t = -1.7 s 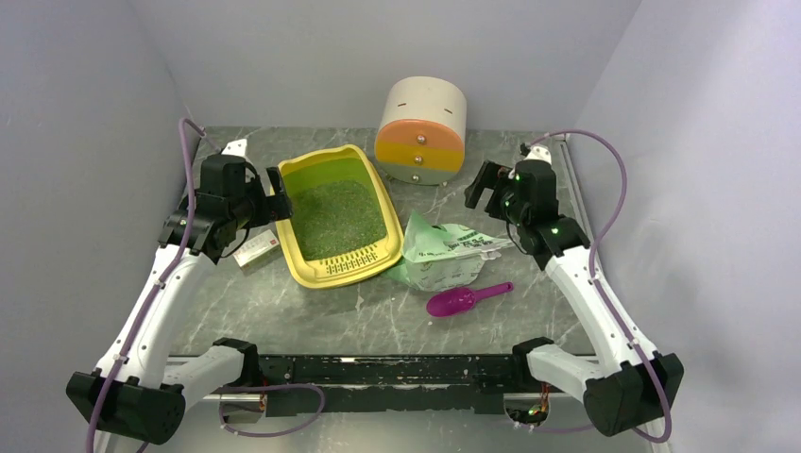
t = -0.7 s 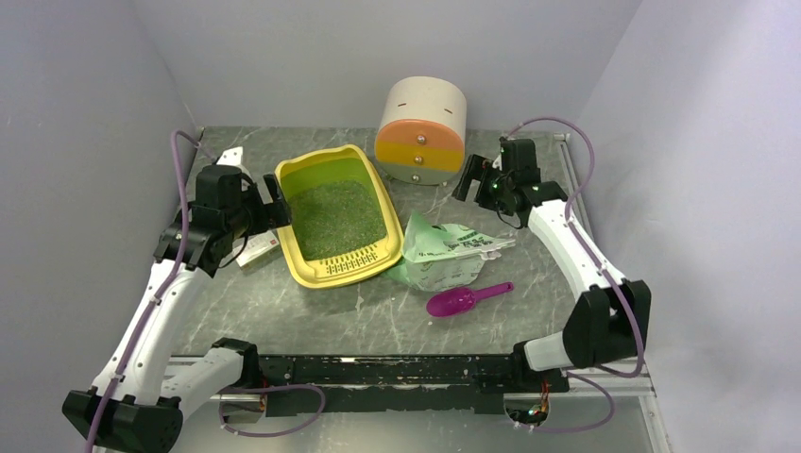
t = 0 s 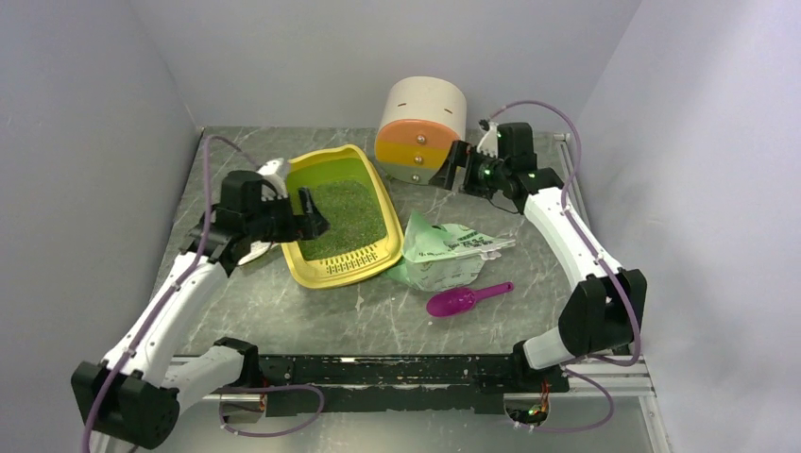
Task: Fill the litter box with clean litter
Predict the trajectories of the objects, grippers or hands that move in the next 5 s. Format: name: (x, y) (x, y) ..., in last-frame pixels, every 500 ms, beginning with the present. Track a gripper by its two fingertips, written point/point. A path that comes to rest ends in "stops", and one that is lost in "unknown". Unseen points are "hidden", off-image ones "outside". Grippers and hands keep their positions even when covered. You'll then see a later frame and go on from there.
yellow litter box: (337, 216) (337, 216) (337, 216) (337, 216) (325, 223) (318, 227) stops
bag sealing clip: (491, 247) (491, 247) (491, 247) (491, 247) (491, 247) (491, 247) (491, 247) (489, 246) (486, 245) (479, 242) (466, 235)
robot's left gripper: (300, 227)/(329, 224) (319, 230)/(351, 229) (294, 230)/(330, 226) (291, 229)/(327, 226) (287, 230)/(324, 227) (287, 230)/(324, 227) (328, 217)/(356, 228) (428, 234)/(440, 268) (441, 251)/(446, 269) (425, 244)/(428, 253) (421, 242)/(421, 243)
robot's right gripper: (429, 182)/(457, 189) (378, 182)/(408, 183) (357, 201)/(387, 202) (354, 203)/(385, 203) (346, 216)/(377, 216) (337, 222)/(371, 217) (442, 183)/(484, 185) (494, 206)/(536, 217) (503, 207)/(546, 219) (492, 213)/(535, 218) (473, 230)/(510, 211)

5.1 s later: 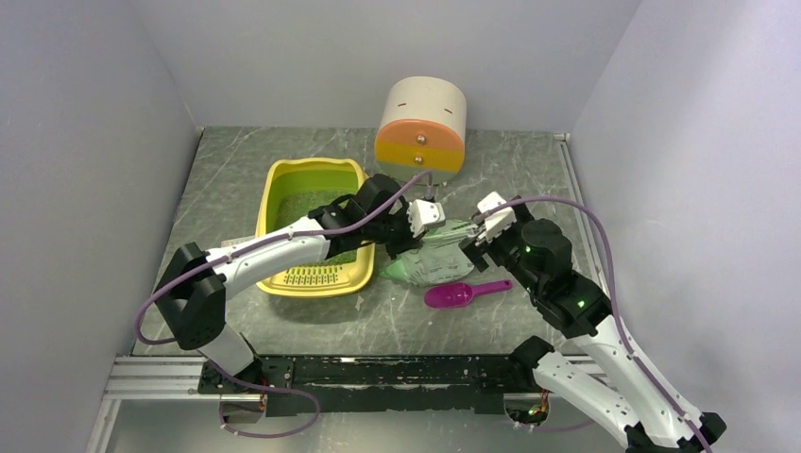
bag sealing clip: (463, 234) (459, 235) (457, 233) (454, 227) (453, 223) (451, 220) (478, 182) (515, 217) (517, 234) (516, 242) (517, 244)
robot's right gripper: (469, 237)/(502, 211) (471, 255)/(487, 218) (471, 250)/(481, 216) (466, 237)/(471, 214) (467, 227)/(469, 218) (468, 224)/(469, 216) (496, 197)/(501, 192) (519, 216)/(526, 218) (517, 229)/(522, 233) (519, 233)/(531, 244) (505, 190)/(529, 193)

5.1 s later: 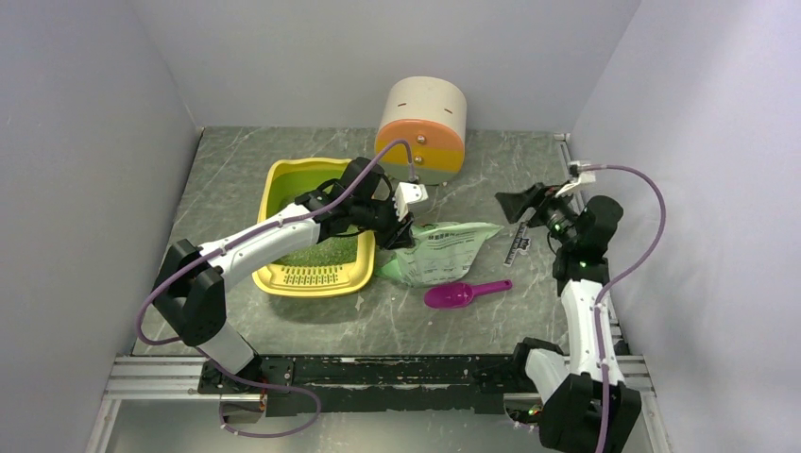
green litter bag: (438, 253) (435, 254) (432, 251) (428, 244) (427, 235) (428, 222) (430, 218) (432, 222) (434, 228) stops
robot's left gripper: (412, 237)/(414, 244) (413, 236)/(415, 243) (386, 200)/(406, 223) (377, 213)/(396, 214) (414, 208)/(414, 208) (426, 159)/(426, 159) (362, 158)/(380, 159) (334, 226)/(355, 226) (323, 263)/(344, 261) (325, 263)/(344, 262) (329, 273)/(348, 271)
robot's right gripper: (497, 193)/(521, 190) (443, 247)/(455, 219) (451, 229)/(451, 229) (450, 229)/(451, 228) (450, 228)/(450, 228) (452, 212)/(452, 212) (443, 209)/(460, 204) (440, 202)/(469, 195) (440, 201)/(469, 196) (439, 201)/(468, 196) (434, 206)/(461, 200)

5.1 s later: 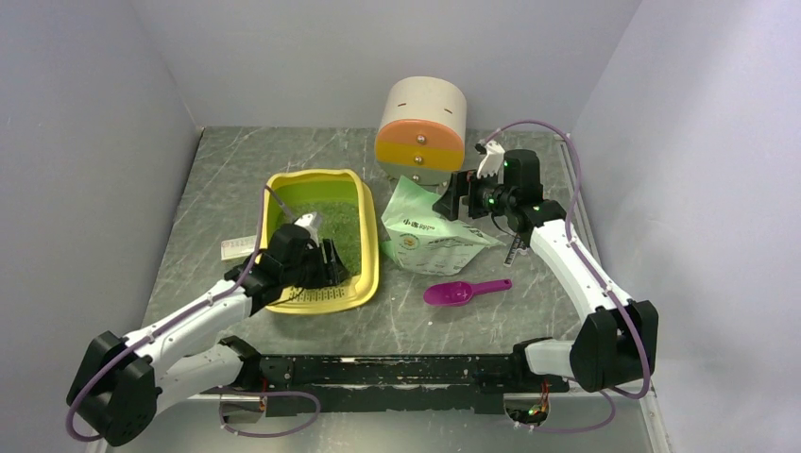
green litter bag: (434, 231) (434, 231) (434, 231) (434, 231) (434, 231) (433, 228) (429, 225) (421, 217) (417, 215) (417, 220) (417, 224)
robot's left gripper: (331, 278)/(349, 276) (330, 285)/(352, 283) (337, 223)/(364, 224) (387, 183)/(399, 195) (405, 203)/(409, 214) (414, 209)/(414, 209) (412, 200)/(412, 201) (401, 172)/(401, 172) (400, 167)/(403, 176) (395, 193)/(395, 194) (395, 197)/(396, 200)
robot's right gripper: (434, 206)/(461, 200) (431, 209)/(457, 203) (429, 213)/(453, 205) (433, 214)/(459, 205) (434, 215)/(460, 209) (427, 230)/(445, 217) (433, 228)/(433, 227) (413, 214)/(413, 214) (418, 208)/(418, 208) (413, 206)/(439, 191) (461, 208)/(479, 211)

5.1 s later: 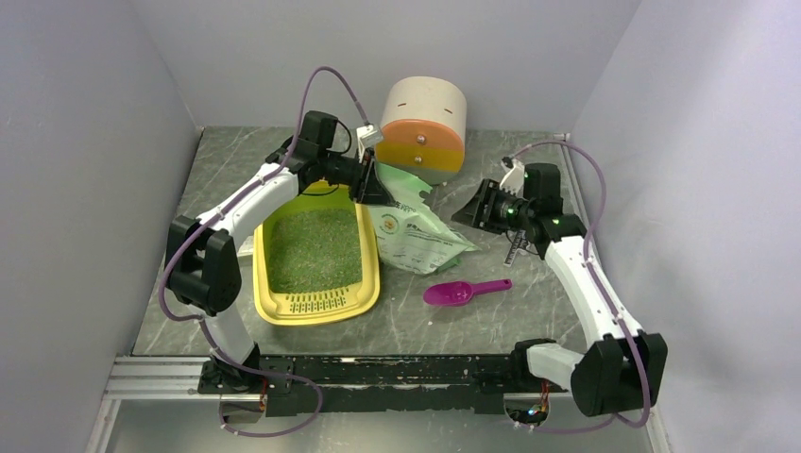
robot's right gripper: (453, 217)/(466, 220) (433, 224)/(447, 224) (430, 233)/(445, 231) (440, 236)/(457, 233) (435, 247)/(454, 241) (442, 238)/(444, 237) (450, 216)/(450, 216) (437, 226)/(452, 221) (447, 214)/(448, 214) (449, 195)/(459, 194) (451, 204)/(473, 193)

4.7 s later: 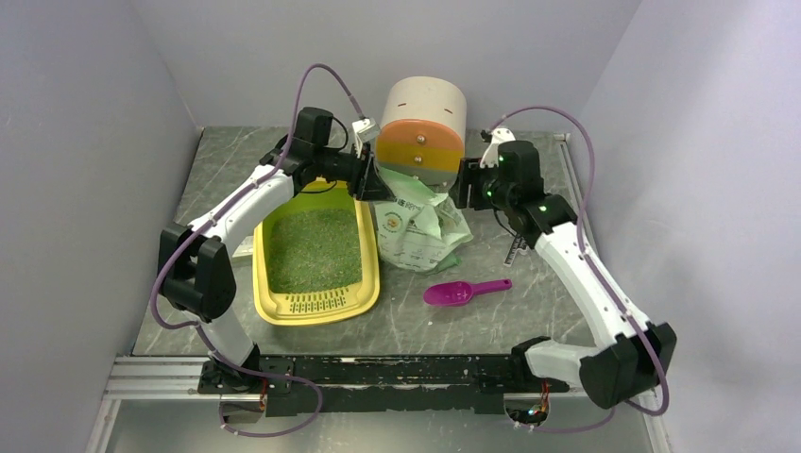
robot's left gripper: (393, 191)/(395, 198) (393, 190)/(396, 197) (393, 191)/(396, 198) (392, 191)/(395, 198) (391, 190)/(394, 197) (392, 190)/(394, 195) (389, 193)/(392, 202) (379, 187)/(385, 199) (337, 197)/(355, 212) (324, 218)/(342, 226) (324, 234)/(340, 242)
robot's right gripper: (450, 191)/(471, 189) (436, 233)/(453, 214) (429, 255)/(441, 237) (424, 251)/(424, 251) (423, 261)/(423, 261) (433, 247)/(439, 240) (471, 213)/(512, 212) (486, 259)/(518, 282) (494, 258)/(515, 289) (486, 274)/(501, 301) (490, 291)/(493, 297)

